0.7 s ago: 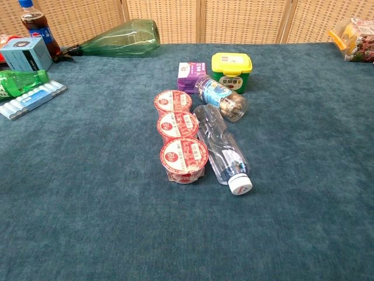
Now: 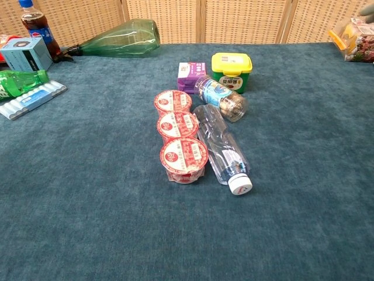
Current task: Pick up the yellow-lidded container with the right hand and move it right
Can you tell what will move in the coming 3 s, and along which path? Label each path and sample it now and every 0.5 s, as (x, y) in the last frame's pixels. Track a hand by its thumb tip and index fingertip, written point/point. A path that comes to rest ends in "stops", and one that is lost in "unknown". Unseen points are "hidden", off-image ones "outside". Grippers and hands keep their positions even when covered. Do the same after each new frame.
green container with yellow lid: (231, 73) (231, 73) (231, 73) (231, 73) (229, 75) (246, 63) (285, 25)
right robot hand: (373, 77)/(359, 13) (296, 66)/(279, 9) (267, 71)/(254, 24) (247, 83)/(234, 41) (235, 86)/(226, 52) (248, 74)/(246, 40) (288, 34)/(289, 7)

